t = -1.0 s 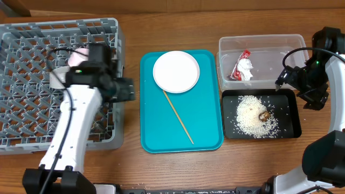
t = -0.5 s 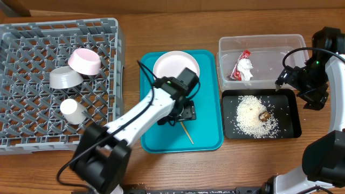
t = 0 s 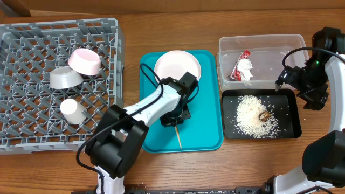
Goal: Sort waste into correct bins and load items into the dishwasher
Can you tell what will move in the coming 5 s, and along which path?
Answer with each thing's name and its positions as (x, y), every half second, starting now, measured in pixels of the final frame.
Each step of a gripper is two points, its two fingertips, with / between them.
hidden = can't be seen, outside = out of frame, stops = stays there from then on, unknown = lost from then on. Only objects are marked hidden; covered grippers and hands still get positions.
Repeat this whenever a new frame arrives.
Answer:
wooden chopstick: (174, 117) (136, 99) (105, 85) (106, 88) stops
white round plate: (178, 72) (178, 72) (178, 72) (178, 72) (175, 75) (160, 84) (142, 67) (111, 64) (111, 67) (111, 70) (111, 71)
robot's left gripper: (174, 124)/(174, 124) (151, 107)/(152, 107) (101, 86)/(110, 84) (142, 80)/(162, 82) (179, 85)/(196, 97) (181, 102)/(181, 102) (161, 58)/(161, 58) (114, 52)/(114, 52) (88, 73)/(107, 60) (72, 99)/(102, 88) (76, 124)/(109, 119)
robot's right gripper: (277, 91)/(304, 107) (277, 91)/(304, 107) (277, 91)/(304, 107) (277, 91)/(304, 107) (277, 91)/(304, 107) (277, 91)/(304, 107) (277, 91)/(304, 107) (277, 91)/(304, 108) (268, 83)/(294, 97) (228, 71)/(252, 75) (255, 94)/(285, 96)

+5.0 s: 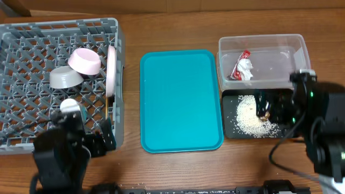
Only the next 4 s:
robot's left gripper: (76, 124)/(109, 119) (80, 137)/(112, 131) (80, 137)/(113, 132) (80, 138)/(113, 132) (80, 138)/(113, 132) (81, 138)/(114, 133) (96, 110)/(124, 110) (99, 114)/(127, 114) (99, 114)/(127, 114)
robot's right gripper: (255, 94)/(285, 96) (255, 102)/(285, 105) (259, 105)/(289, 105) (257, 107)/(285, 106) (255, 109)/(283, 108) stops

